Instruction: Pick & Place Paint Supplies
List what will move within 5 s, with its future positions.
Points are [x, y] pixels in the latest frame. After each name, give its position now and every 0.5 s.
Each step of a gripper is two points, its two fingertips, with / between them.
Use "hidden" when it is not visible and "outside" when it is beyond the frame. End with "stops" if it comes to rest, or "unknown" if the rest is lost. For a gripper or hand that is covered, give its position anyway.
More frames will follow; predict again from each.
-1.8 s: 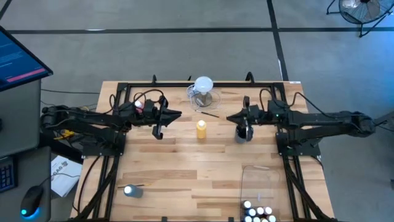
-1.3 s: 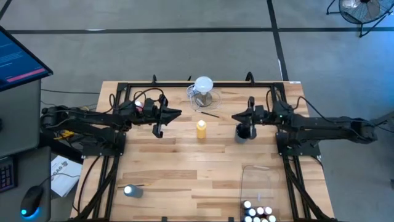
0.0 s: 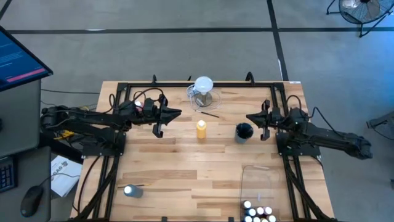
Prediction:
robot's left gripper: [182, 113]/[182, 113] [182, 113]/[182, 113] [182, 112]/[182, 112] [181, 112]/[181, 112] [181, 112]/[181, 112] [182, 113]/[182, 113] [182, 116]/[182, 116] [166, 115]/[166, 115] [157, 116]/[157, 116] [154, 118]/[154, 118] [153, 118]/[153, 118]

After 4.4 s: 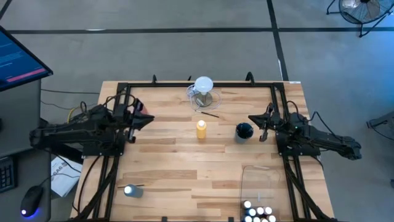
robot's left gripper: [155, 118]/[155, 118] [152, 120]/[152, 120] [152, 121]/[152, 121] [151, 124]/[151, 124] [155, 121]/[155, 121] [160, 126]/[160, 126] stops

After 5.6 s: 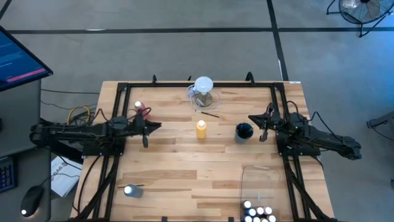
robot's left gripper: [161, 125]/[161, 125] [150, 115]/[150, 115] [144, 113]/[144, 113] [162, 123]/[162, 123] [174, 115]/[174, 115] [175, 110]/[175, 110] [175, 119]/[175, 119] stops
robot's right gripper: [248, 116]/[248, 116] [257, 107]/[257, 107] [263, 114]/[263, 114] [269, 128]/[269, 128] [247, 121]/[247, 121] [218, 120]/[218, 120] [211, 118]/[212, 114] [201, 131]/[205, 121] [201, 127]/[208, 115] [199, 131]/[206, 119] [195, 128]/[202, 116]

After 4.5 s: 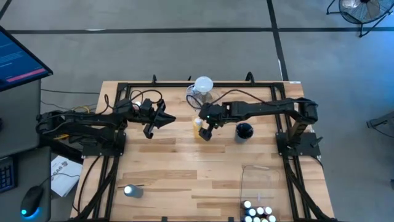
yellow paint bottle: [198, 128] [198, 128] [198, 128] hidden hidden hidden [230, 143] [243, 166] [253, 184] hidden hidden
robot's right gripper: [199, 131]/[206, 119] [195, 128]/[202, 116] [193, 128]/[200, 117] [193, 129]/[200, 118] [196, 126]/[200, 120] [204, 123]/[208, 116] [220, 139]/[224, 131] [237, 168]/[242, 160] [251, 180]/[257, 174] [248, 173]/[255, 168] [246, 172]/[253, 168]

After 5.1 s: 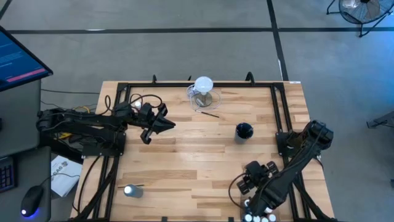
robot's left gripper: [175, 126]/[175, 126] [175, 126]/[175, 126] [175, 126]/[175, 126] [175, 128]/[175, 128] [174, 129]/[174, 129] [174, 132]/[174, 132] [174, 131]/[174, 131] [175, 129]/[175, 129] [189, 123]/[189, 123] [195, 119]/[195, 119] [192, 112]/[192, 112]
robot's right gripper: [246, 172]/[252, 167] [244, 172]/[252, 167] [245, 171]/[254, 165] [242, 170]/[250, 162] [231, 163]/[238, 154] [222, 146]/[228, 136] [212, 140]/[217, 128] [206, 142]/[207, 130] [205, 138]/[207, 126] [205, 131]/[207, 120] [206, 132]/[209, 121]

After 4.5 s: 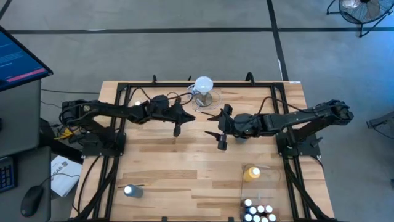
robot's left gripper: [195, 119]/[195, 119] [192, 112]/[192, 112] [199, 113]/[199, 115] [201, 112]/[201, 114] [198, 109]/[199, 111] [199, 110]/[199, 113] [201, 113]/[201, 116] [203, 109]/[203, 112] [202, 107]/[202, 110] [200, 110]/[200, 113] [198, 113]/[198, 116]

